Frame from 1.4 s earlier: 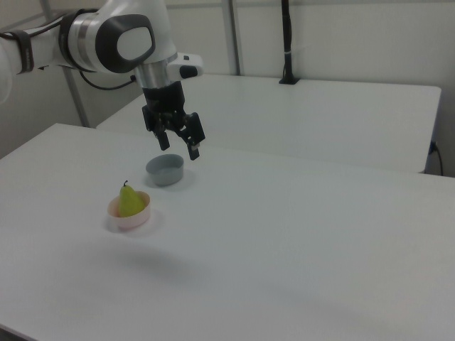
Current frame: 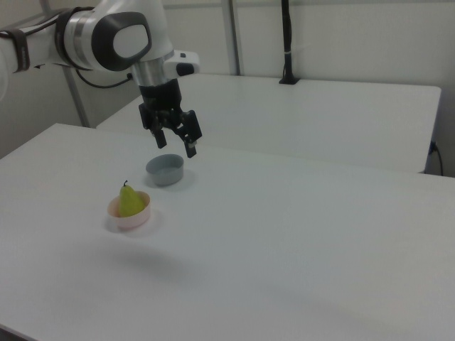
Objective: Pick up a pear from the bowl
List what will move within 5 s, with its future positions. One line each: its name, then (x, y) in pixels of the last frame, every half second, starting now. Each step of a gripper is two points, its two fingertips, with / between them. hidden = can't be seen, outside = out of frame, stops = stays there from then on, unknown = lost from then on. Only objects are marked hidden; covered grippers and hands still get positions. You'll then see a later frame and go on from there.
green pear: (131, 204) (131, 204) (131, 204) (131, 204) (131, 204) (130, 203) (130, 200) (129, 197) (126, 170) (151, 158) (180, 168)
gripper: (191, 156)/(164, 147) (148, 153)/(120, 147) (135, 159)/(107, 156) (136, 182)/(108, 180) (139, 199)/(112, 200) (140, 202)/(114, 203) (140, 205)/(117, 206) (139, 201)/(117, 202) (125, 163)/(102, 164) (167, 159)/(144, 157) (190, 171)/(166, 168)

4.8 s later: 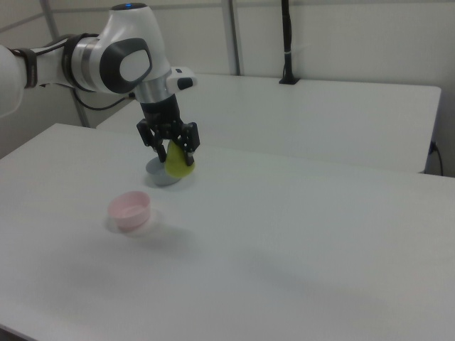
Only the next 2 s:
green pear: (178, 160) (181, 178) (184, 196) (186, 212) (186, 212)
gripper: (190, 164)/(166, 161) (192, 183)/(168, 180) (193, 204)/(171, 201) (197, 215)/(175, 213) (200, 213)/(172, 210)

